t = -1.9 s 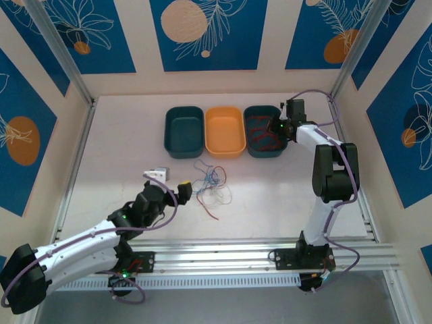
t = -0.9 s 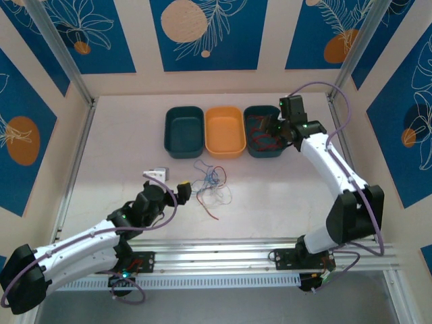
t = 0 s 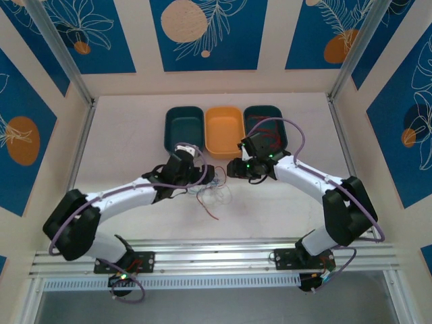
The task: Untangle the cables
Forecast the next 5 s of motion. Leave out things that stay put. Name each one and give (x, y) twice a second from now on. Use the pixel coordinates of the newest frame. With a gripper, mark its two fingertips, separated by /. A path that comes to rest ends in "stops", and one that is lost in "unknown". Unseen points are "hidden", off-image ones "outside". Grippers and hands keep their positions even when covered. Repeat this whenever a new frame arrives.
red cable: (211, 191) (211, 191) (211, 190) (211, 190) (211, 189) (215, 183) (223, 170) (231, 157) (240, 147) (252, 138) (266, 123)
blue cable: (208, 178) (208, 178) (207, 179) (207, 179) (207, 179) (205, 177) (203, 178) (200, 180) stops
robot's left gripper: (192, 169)/(210, 169) (199, 173)/(213, 172) (204, 172)/(211, 172) (206, 173)/(211, 173) (207, 173)/(211, 173) (201, 177)/(204, 176) (194, 185)/(196, 185) (192, 185)/(193, 185) (189, 185)/(192, 184) (182, 182)/(194, 180) (170, 180)/(191, 177)
robot's right gripper: (231, 172)/(240, 173) (228, 174)/(236, 175) (225, 178)/(232, 179) (223, 176)/(228, 177) (224, 178)/(225, 178) (228, 171)/(228, 171) (239, 161)/(239, 161) (249, 149)/(249, 149) (255, 145)/(255, 145) (263, 137)/(263, 137) (283, 116)/(284, 116)

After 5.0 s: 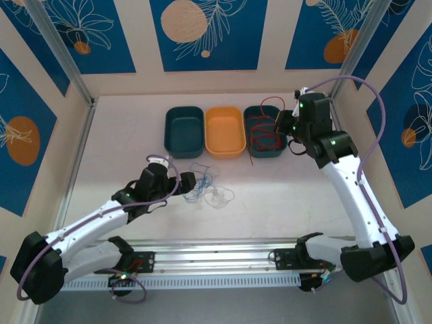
red cable: (265, 124) (270, 109) (269, 108) (265, 117) (264, 124) (264, 130) stops
robot's left gripper: (171, 180)/(192, 176) (163, 177)/(185, 173) (158, 177)/(180, 174) (157, 179)/(179, 175) (158, 179)/(180, 176) (157, 181)/(179, 177) (157, 183)/(179, 179) (157, 182)/(179, 179) (157, 182)/(179, 179) (169, 182)/(190, 178) (182, 181)/(196, 177)
robot's right gripper: (283, 117)/(283, 117) (288, 103)/(288, 103) (284, 94)/(284, 94) (276, 109)/(277, 109) (271, 124)/(272, 124) (272, 130)/(273, 130) (271, 131)/(274, 131) (269, 121)/(281, 121) (263, 126)/(277, 127) (234, 164)/(246, 164) (218, 174)/(226, 175)

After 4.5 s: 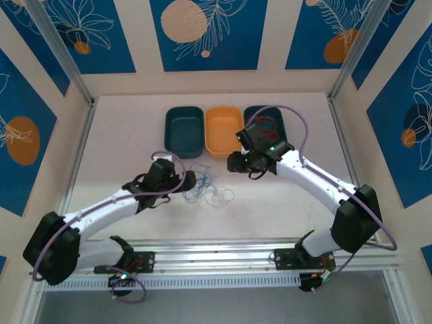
white cable: (218, 196) (219, 195) (219, 194) (220, 193) (222, 190) (223, 183) (222, 176) (220, 170) (220, 165) (220, 162) (217, 162)
white cable: (205, 182) (205, 182) (205, 182) (205, 182) (207, 183) (209, 185) (211, 185) (214, 185) (216, 184) stops
blue cable: (198, 182) (199, 182) (199, 183) (199, 183) (201, 184) (204, 184) (207, 184) (210, 183) (214, 182) stops
robot's left gripper: (170, 181)/(191, 177) (183, 181)/(196, 177) (185, 183)/(196, 180) (188, 182)/(193, 180) (181, 186)/(184, 186) (179, 182)/(190, 178) (180, 180)/(193, 176) (185, 174)/(200, 171) (193, 168)/(206, 167) (191, 172)/(204, 172) (195, 171)/(208, 175)
robot's right gripper: (233, 165)/(244, 165) (218, 175)/(226, 175) (218, 181)/(224, 181) (218, 181)/(219, 181) (224, 173)/(224, 173) (228, 167)/(228, 167) (226, 162)/(226, 162) (227, 155)/(227, 155) (225, 151)/(225, 150) (224, 148)/(224, 148) (219, 148)/(219, 148)

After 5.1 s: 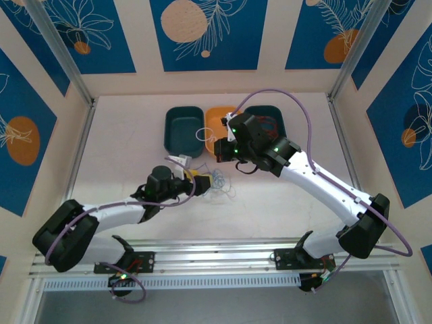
white cable: (215, 161) (215, 154) (215, 146) (219, 139) (225, 131) (242, 107) (250, 97) (267, 92) (262, 86) (238, 99) (235, 94)
white cable: (217, 184) (217, 182) (216, 181) (212, 180) (209, 180) (207, 182) (204, 180) stops
blue cable: (215, 180) (217, 178) (219, 176) (218, 174) (215, 173) (211, 185) (205, 184) (203, 185) stops
robot's left gripper: (198, 173)/(211, 177) (205, 179)/(217, 185) (211, 182)/(217, 185) (208, 181)/(209, 181) (203, 185)/(204, 185) (198, 188)/(198, 188) (191, 187)/(191, 187) (187, 190)/(187, 190) (183, 186)/(190, 186) (170, 181)/(190, 180) (159, 183)/(180, 181)
robot's right gripper: (217, 147)/(217, 147) (218, 134)/(218, 134) (220, 128)/(220, 127) (228, 116)/(228, 116) (237, 107)/(238, 107) (257, 92)/(257, 92) (270, 79)/(271, 79) (287, 71)/(288, 71) (278, 68)/(279, 68) (253, 72)/(254, 72) (244, 71)/(244, 71)

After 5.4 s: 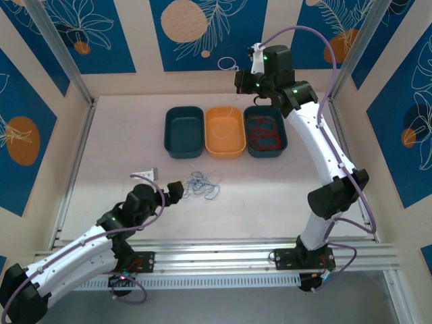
white cable: (227, 100) (227, 120) (226, 124) (225, 128) (223, 132) stops
robot's left gripper: (157, 184)/(178, 182) (156, 185)/(178, 183) (156, 185)/(178, 183) (157, 187)/(179, 185) (162, 187)/(184, 185) (166, 183)/(188, 182) (165, 179)/(187, 174) (169, 179)/(189, 172) (173, 178)/(190, 172) (178, 176)/(186, 174) (188, 174)/(194, 174)
robot's right gripper: (238, 77)/(238, 77) (232, 93)/(233, 93) (228, 118)/(228, 118) (223, 133)/(227, 134) (226, 133)/(235, 135) (226, 142)/(237, 142) (219, 173)/(229, 173) (211, 187)/(218, 187) (214, 181)/(214, 181) (214, 171)/(214, 171) (215, 171)/(215, 171)

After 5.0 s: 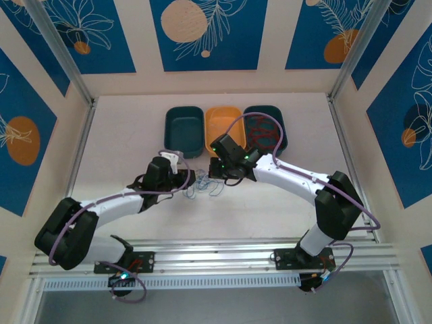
white cable: (205, 179) (205, 179) (206, 177) (207, 173) (201, 169) (195, 171) (193, 171) (196, 168) (196, 168) (224, 160) (260, 151)
blue cable: (203, 184) (205, 184) (207, 183) (211, 180) (219, 178) (222, 178) (224, 178) (228, 183) (234, 188) (243, 185) (253, 180)
robot's left gripper: (188, 174)/(194, 174) (197, 177)/(205, 180) (202, 181)/(204, 182) (200, 174)/(200, 174) (171, 169)/(171, 169) (147, 175)/(147, 175) (132, 173)/(132, 173) (123, 177)/(123, 177) (124, 173)/(124, 173) (108, 174)/(108, 174) (111, 173)/(111, 173)
robot's right gripper: (215, 171)/(215, 171) (216, 170)/(216, 171) (215, 171)/(216, 171) (227, 169)/(227, 169) (245, 169)/(245, 169) (249, 169)/(250, 169) (256, 168)/(256, 168) (267, 161)/(267, 161) (263, 164)/(263, 164) (283, 153)/(284, 153) (276, 143)/(277, 143)

